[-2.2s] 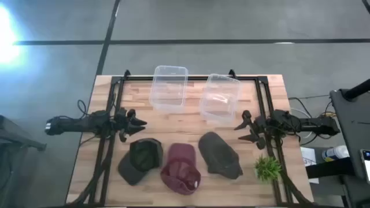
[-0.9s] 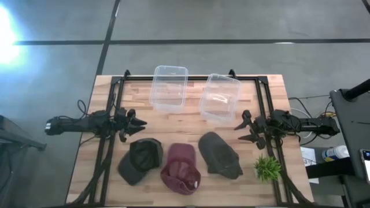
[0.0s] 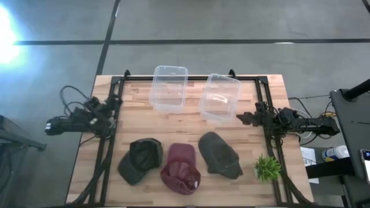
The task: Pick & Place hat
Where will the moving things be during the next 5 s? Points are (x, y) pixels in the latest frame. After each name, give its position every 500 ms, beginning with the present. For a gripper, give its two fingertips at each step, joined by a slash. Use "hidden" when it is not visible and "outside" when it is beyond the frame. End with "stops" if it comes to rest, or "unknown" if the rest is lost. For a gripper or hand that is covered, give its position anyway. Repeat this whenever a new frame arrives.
robot's left gripper: (117, 99)/(112, 103) (118, 97)/(112, 99) (170, 124)/(170, 127) (193, 129)/(195, 131) (204, 132)/(206, 134) (203, 137)/(205, 140) (208, 138)/(210, 141) (203, 137)/(206, 140) (205, 133)/(208, 136) (206, 140)/(208, 143) (209, 148)/(210, 150)
robot's right gripper: (242, 115)/(237, 115) (244, 109)/(239, 110) (234, 136)/(236, 134) (221, 159)/(224, 155) (219, 162)/(224, 158) (216, 168)/(220, 163) (216, 168)/(220, 163) (217, 168)/(221, 163) (217, 168)/(221, 163) (217, 168)/(221, 162) (215, 165)/(219, 160)

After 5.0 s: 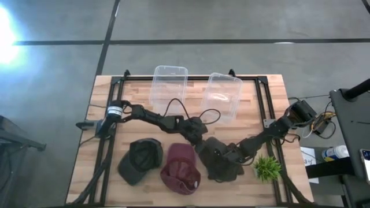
dark gray cap: (219, 159) (217, 111) (216, 74) (218, 86) (220, 95) stops
maroon cap: (180, 169) (180, 169) (180, 169) (180, 169) (180, 169) (180, 169) (179, 170) (178, 167) (182, 151) (186, 139) (187, 138)
robot's left gripper: (209, 148)/(210, 150) (206, 134)/(206, 134) (208, 85)/(208, 85) (219, 94)/(219, 94) (210, 92)/(213, 98) (173, 132)/(174, 138) (163, 161)/(162, 167) (161, 160)/(161, 166) (160, 126)/(163, 132) (165, 119)/(168, 123) (166, 122)/(169, 127)
robot's right gripper: (215, 165)/(219, 160) (218, 156)/(222, 150) (229, 127)/(234, 121) (230, 128)/(236, 123) (229, 135)/(234, 129) (208, 149)/(210, 146) (193, 158)/(197, 156) (186, 157)/(187, 157) (196, 133)/(196, 133) (195, 127)/(195, 127) (200, 128)/(200, 128)

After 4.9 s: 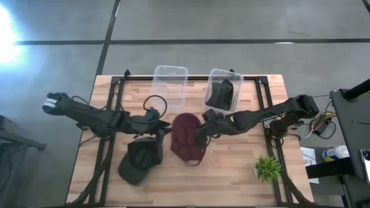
maroon cap: (188, 139) (186, 138) (184, 139) (176, 115) (168, 77) (176, 88) stops
black cap: (140, 160) (140, 160) (140, 160) (140, 160) (140, 160) (140, 160) (140, 160) (140, 160) (140, 160) (146, 155) (162, 140)
robot's left gripper: (170, 124)/(173, 128) (170, 122)/(173, 126) (176, 123)/(178, 126) (166, 99)/(166, 99) (155, 68)/(155, 68) (167, 88)/(170, 89) (162, 100)/(166, 105) (145, 134)/(146, 140) (142, 140)/(143, 146) (151, 139)/(151, 139) (168, 114)/(168, 114)
robot's right gripper: (198, 127)/(198, 127) (197, 126)/(197, 125) (196, 126)/(196, 126) (200, 114)/(205, 110) (206, 107)/(213, 103) (204, 115)/(211, 110) (203, 122)/(209, 116) (192, 128)/(197, 122) (189, 129)/(194, 123) (190, 132)/(194, 125) (196, 128)/(201, 120)

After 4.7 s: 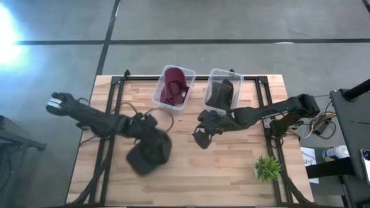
dark gray cap: (220, 95) (220, 95) (220, 95) (220, 95) (220, 95) (220, 95) (220, 95) (220, 95) (219, 96) (213, 98) (207, 99)
black cap: (150, 152) (170, 132) (187, 114) (193, 110) (199, 116) (201, 113) (225, 96) (229, 83) (223, 87) (218, 94) (214, 96)
clear plastic bin: (223, 93) (223, 93) (223, 93) (223, 93) (223, 93) (223, 93) (223, 93) (223, 93) (221, 94) (216, 97) (211, 99)
robot's left gripper: (158, 130)/(158, 130) (172, 105)/(172, 105) (184, 96)/(184, 96) (194, 94)/(194, 94) (199, 106)/(199, 106) (195, 100)/(198, 104) (177, 97)/(182, 105) (167, 107)/(173, 113) (158, 99)/(165, 104) (159, 101)/(166, 106) (160, 101)/(167, 106)
robot's right gripper: (193, 134)/(197, 127) (198, 120)/(203, 113) (199, 118)/(204, 110) (203, 109)/(209, 101) (208, 100)/(213, 95) (211, 98)/(211, 98) (236, 71)/(236, 71) (234, 52)/(234, 52) (222, 80)/(222, 80) (214, 94)/(215, 93) (225, 89)/(229, 88)

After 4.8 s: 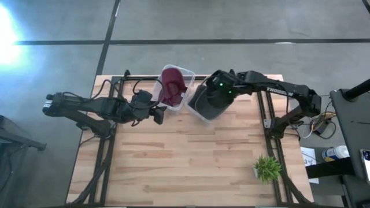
dark gray cap: (208, 99) (207, 99) (207, 99) (207, 99) (212, 97) (215, 95) stops
maroon cap: (172, 87) (172, 87) (172, 87) (172, 87) (172, 87) (172, 87) (172, 87) (172, 87) (163, 88) (169, 93) (170, 94)
black cap: (214, 96) (214, 96) (213, 96) (213, 96) (219, 90) (222, 86) stops
clear plastic bin: (173, 88) (173, 88) (173, 88) (173, 88) (173, 88) (173, 88) (173, 88) (173, 88) (165, 88) (172, 95) (173, 96)
clear plastic bin: (211, 99) (211, 99) (210, 99) (210, 99) (215, 94) (217, 91) stops
robot's left gripper: (159, 102)/(166, 106) (159, 102)/(166, 106) (167, 97)/(171, 106) (173, 99)/(175, 109) (171, 98)/(174, 107) (170, 98)/(174, 107) (164, 100)/(163, 110) (163, 99)/(163, 108) (167, 106)/(167, 107) (173, 116)/(173, 117) (173, 112)/(173, 114)
robot's right gripper: (222, 96)/(225, 94) (217, 83)/(222, 80) (210, 98)/(213, 94) (201, 118)/(204, 115) (204, 125)/(206, 121) (217, 118)/(218, 115) (213, 117)/(214, 113) (212, 118)/(214, 115) (215, 117)/(216, 113) (215, 113)/(215, 110) (211, 114)/(212, 109)

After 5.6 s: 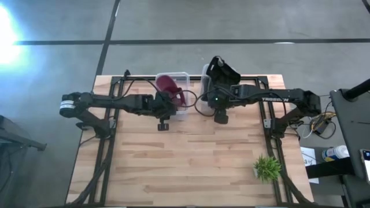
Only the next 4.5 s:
robot's left gripper: (173, 112)/(174, 113) (173, 112)/(174, 113) (174, 111)/(174, 113) (175, 109)/(175, 113) (170, 107)/(172, 114) (160, 113)/(160, 120) (142, 112)/(141, 118) (142, 114)/(141, 120) (145, 116)/(145, 121) (149, 121)/(148, 126)
robot's right gripper: (213, 110)/(214, 103) (215, 112)/(215, 108) (219, 112)/(219, 111) (219, 117)/(219, 112) (224, 112)/(226, 102) (240, 117)/(241, 109) (252, 115)/(251, 108) (249, 117)/(247, 110) (241, 121)/(239, 113) (234, 119)/(234, 112)

